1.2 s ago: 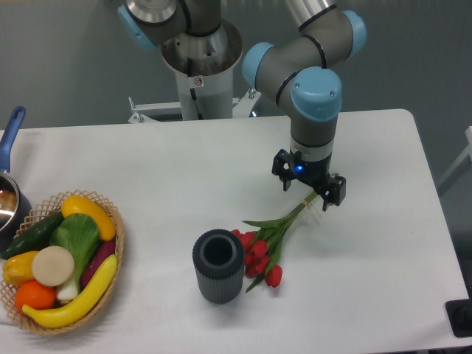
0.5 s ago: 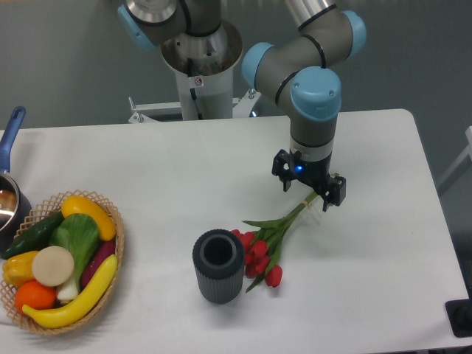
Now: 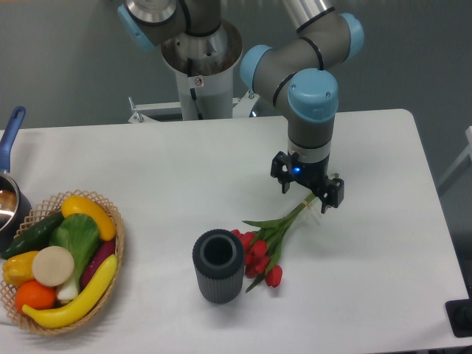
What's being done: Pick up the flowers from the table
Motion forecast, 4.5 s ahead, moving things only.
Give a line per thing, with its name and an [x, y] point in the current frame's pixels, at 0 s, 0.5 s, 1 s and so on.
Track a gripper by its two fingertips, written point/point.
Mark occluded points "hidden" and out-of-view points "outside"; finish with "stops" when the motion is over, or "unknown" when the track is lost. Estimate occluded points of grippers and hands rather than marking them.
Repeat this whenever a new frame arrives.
red tulip bouquet: [273, 237] [273, 237] [273, 237] [273, 236] [272, 236] [270, 234] [273, 228] [282, 224] [292, 220] [302, 216]
gripper: [324, 209]/[288, 191] [318, 209]/[283, 191] [301, 215]/[269, 195] [300, 221]/[269, 200] [294, 225]/[269, 207] [284, 220]/[279, 216] [286, 218]/[283, 215] [300, 205]/[295, 202] [318, 201]/[313, 199] [321, 199]/[317, 196]

